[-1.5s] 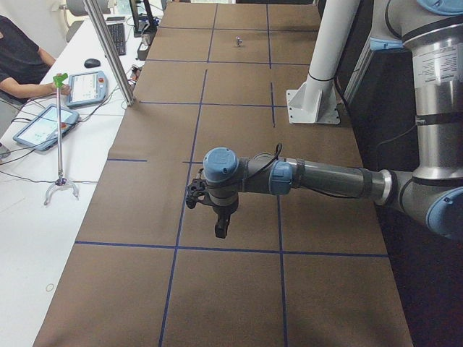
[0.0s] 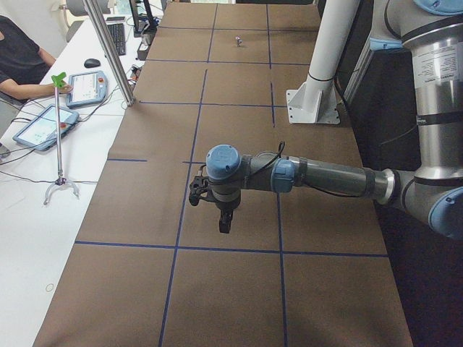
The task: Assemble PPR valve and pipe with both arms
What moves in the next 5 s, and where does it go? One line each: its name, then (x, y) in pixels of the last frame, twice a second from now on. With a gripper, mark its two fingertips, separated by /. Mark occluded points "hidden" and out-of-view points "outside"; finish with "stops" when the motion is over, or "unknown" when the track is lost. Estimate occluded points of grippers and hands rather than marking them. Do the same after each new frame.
white and brass PPR valve: hidden hidden hidden (215, 187) (215, 187) (215, 187) (214, 178) (212, 149) (217, 129) (227, 114) (236, 98)
robot's left gripper: (227, 229)/(232, 204) (219, 200)/(219, 178) (218, 189)/(217, 170) (212, 189)/(212, 171) (214, 191)/(215, 174) (216, 189)/(216, 176) (214, 181)/(215, 172) (210, 153)/(211, 145) (224, 118)/(224, 112) (236, 98)/(236, 93) (238, 95)/(237, 90)

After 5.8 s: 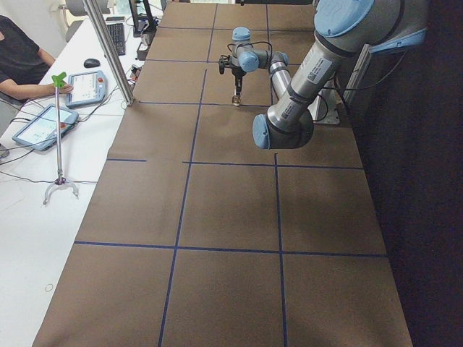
robot's left gripper: (239, 95)/(239, 91) (239, 96)/(239, 92) (239, 98)/(239, 88) (239, 95)/(239, 85) (240, 91)/(240, 79) stops
robot's right gripper: (244, 7)/(240, 2) (244, 7)/(240, 3) (244, 7)/(240, 3) (244, 8)/(240, 4) (242, 20)/(239, 16) (244, 38)/(240, 33) (244, 44)/(241, 37) (242, 47)/(238, 40) (242, 47)/(239, 41) (240, 45)/(239, 43) (238, 42)/(237, 40)

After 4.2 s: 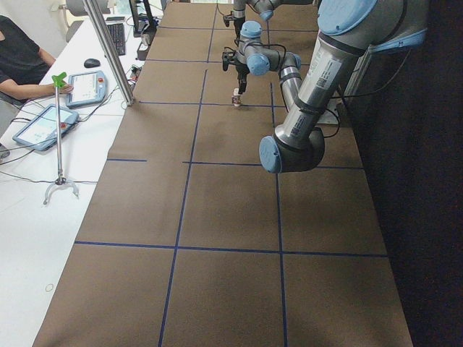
small metal pipe fitting: (239, 41) (238, 39) (238, 36) (235, 48) (234, 58) (233, 65) hidden hidden hidden hidden hidden
robot's left gripper: (240, 94)/(240, 80) (240, 94)/(240, 81) (239, 93)/(239, 80) (239, 100)/(239, 86) (238, 114)/(238, 101) stops
robot's right gripper: (241, 47)/(239, 42) (239, 44)/(238, 42) (238, 42)/(237, 40) (235, 55)/(236, 54) (236, 70)/(237, 69) (235, 83)/(237, 81) (237, 88)/(239, 86) stops

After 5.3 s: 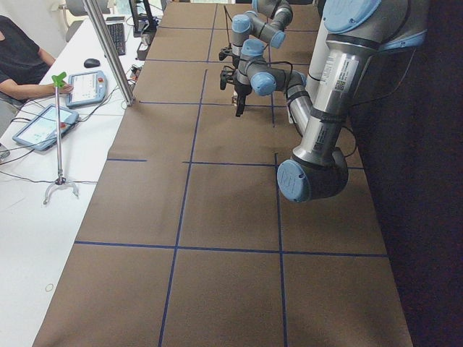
robot's left gripper: (238, 116)/(239, 102) (238, 116)/(239, 102) (238, 115)/(239, 101) (237, 117)/(239, 102) (233, 128)/(237, 114) (223, 147)/(231, 131) (207, 176)/(219, 158) (212, 204)/(224, 184) (222, 229)/(231, 206) (229, 238)/(236, 214) (230, 239)/(236, 214)
robot's right gripper: (239, 90)/(241, 87) (239, 91)/(242, 87) (239, 91)/(243, 86) (240, 79)/(246, 72) (239, 55)/(244, 50) (239, 45)/(241, 39) (237, 32)/(238, 26) (232, 15)/(231, 10) (236, 4)/outside stops

